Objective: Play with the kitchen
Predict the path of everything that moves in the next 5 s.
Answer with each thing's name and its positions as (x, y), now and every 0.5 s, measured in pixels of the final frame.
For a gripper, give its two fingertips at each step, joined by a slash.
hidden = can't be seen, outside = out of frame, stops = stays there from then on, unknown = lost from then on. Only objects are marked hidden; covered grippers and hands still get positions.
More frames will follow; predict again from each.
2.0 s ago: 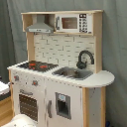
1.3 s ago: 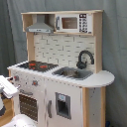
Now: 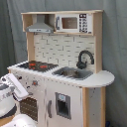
gripper: (22, 78)/(29, 86) (24, 78)/(31, 86) (26, 77)/(33, 86) (26, 77)/(33, 86) (28, 80)/(36, 88) (32, 79)/(39, 87) (35, 83)/(35, 83) stops

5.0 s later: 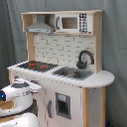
gripper: (35, 83)/(35, 83) (35, 83)/(35, 83) (35, 83)/(35, 83) (35, 83)/(35, 83) (35, 83)/(35, 83) (35, 82)/(35, 82) (30, 83)/(39, 81) (26, 81)/(35, 81) (21, 81)/(30, 82) (16, 80)/(26, 82) (14, 79)/(22, 82)

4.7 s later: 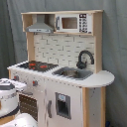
gripper: (15, 80)/(24, 82) (13, 78)/(22, 81) (12, 74)/(21, 78) (9, 68)/(18, 71) (8, 62)/(17, 64) (10, 56)/(19, 58) (12, 49)/(22, 51) (16, 43)/(25, 45) (18, 35)/(28, 37) (21, 29)/(31, 30) (27, 24)/(37, 25)

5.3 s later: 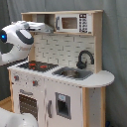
gripper: (33, 22)/(43, 24) (40, 22)/(50, 22) (47, 26)/(57, 26) (52, 29)/(62, 29) (52, 29)/(62, 29) (53, 28)/(62, 28) (53, 29)/(62, 28) (55, 28)/(59, 28) (56, 29)/(56, 29) (55, 29)/(55, 29) (54, 29)/(54, 29)

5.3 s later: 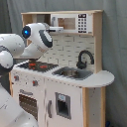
gripper: (54, 29)/(54, 29) (53, 30)/(53, 30) (52, 30)/(52, 30) (45, 28)/(52, 28) (38, 26)/(49, 26) (25, 21)/(36, 22) (20, 19)/(32, 21) (18, 17)/(30, 19) (17, 16)/(29, 19) (17, 15)/(28, 18) (17, 14)/(27, 18)

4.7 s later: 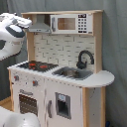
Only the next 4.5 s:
gripper: (17, 14)/(28, 18) (17, 13)/(27, 18) (16, 13)/(27, 17) (16, 12)/(26, 18) (16, 12)/(25, 18) (17, 13)/(25, 20) (19, 14)/(27, 23) (24, 14)/(31, 24) (29, 14)/(36, 25) (34, 15)/(40, 26)

